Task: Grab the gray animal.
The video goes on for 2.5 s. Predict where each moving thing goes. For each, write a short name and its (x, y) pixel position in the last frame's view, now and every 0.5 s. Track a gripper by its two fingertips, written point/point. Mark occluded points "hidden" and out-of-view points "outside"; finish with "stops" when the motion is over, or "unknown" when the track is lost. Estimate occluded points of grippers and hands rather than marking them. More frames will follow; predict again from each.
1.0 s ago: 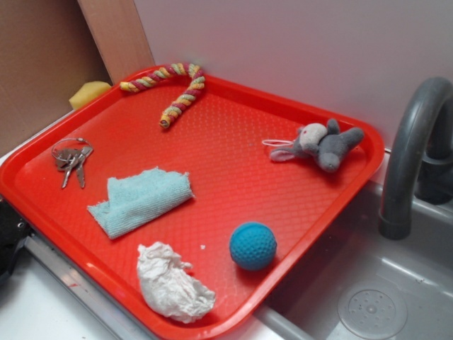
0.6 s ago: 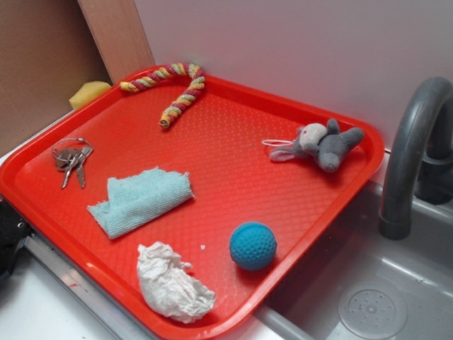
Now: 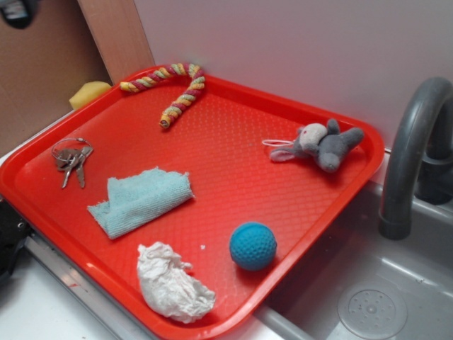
gray plush bunny: (323, 145) (323, 145) (323, 145) (327, 147) (333, 151) (341, 156)
robot's right gripper: (48, 2)/(36, 25) (162, 11)/(131, 50) (238, 57)/(201, 89) (292, 113)/(253, 140) (328, 139)/(288, 164) (343, 147)/(309, 167)

